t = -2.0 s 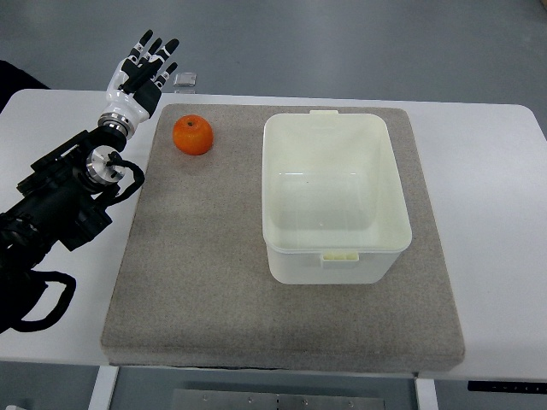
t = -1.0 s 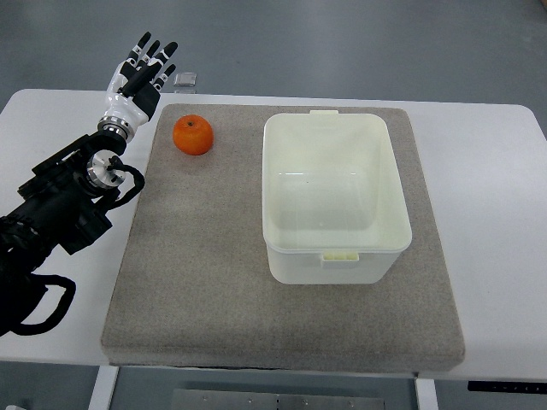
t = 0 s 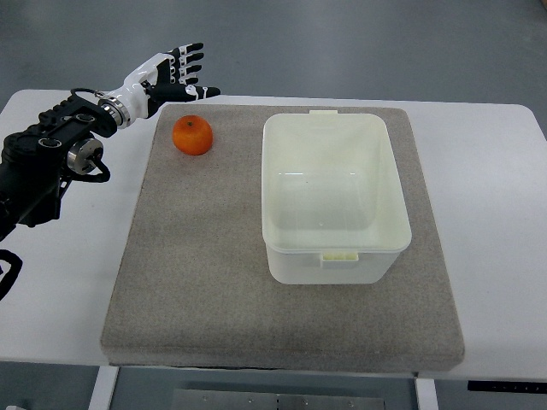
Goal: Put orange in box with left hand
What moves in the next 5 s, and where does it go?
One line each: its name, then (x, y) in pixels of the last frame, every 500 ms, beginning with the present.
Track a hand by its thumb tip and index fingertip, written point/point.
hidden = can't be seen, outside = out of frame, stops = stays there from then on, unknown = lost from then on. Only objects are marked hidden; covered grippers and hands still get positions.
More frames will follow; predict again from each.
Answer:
orange: (193, 135) (193, 135) (193, 135) (193, 135) (193, 135) (193, 136) (193, 136) (190, 135) (186, 133) (181, 131) (204, 121)
left robot hand: (219, 91)/(202, 45) (215, 110)/(223, 45) (194, 139)/(223, 81) (177, 152)/(214, 102) (179, 161)/(217, 112) (181, 163)/(218, 117) (182, 165)/(219, 121) (184, 163)/(216, 126) (185, 159)/(210, 129) (186, 155)/(205, 133) (211, 146)/(229, 124)

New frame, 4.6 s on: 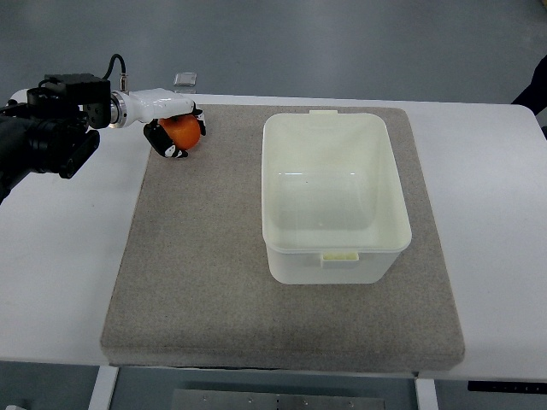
orange: (180, 131) (208, 119) (237, 108) (268, 77) (346, 144) (333, 172) (334, 177) (325, 182) (300, 184) (289, 183) (289, 183)
left robot hand: (186, 155)/(204, 134) (215, 144)/(234, 122) (244, 133)/(263, 110) (274, 105)/(297, 79) (343, 175)/(378, 157) (325, 201)/(361, 188) (326, 202)/(375, 183) (324, 204)/(393, 175) (301, 176)/(373, 137) (256, 117)/(318, 67) (188, 65)/(222, 3)

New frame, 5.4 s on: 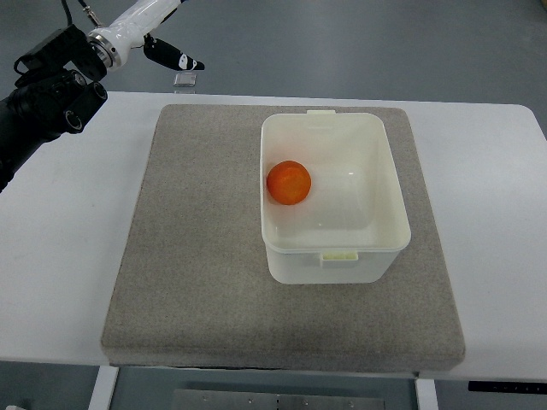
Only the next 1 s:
left robot hand: (203, 67)/(202, 0) (195, 42)/(159, 3) (182, 40)/(150, 17)

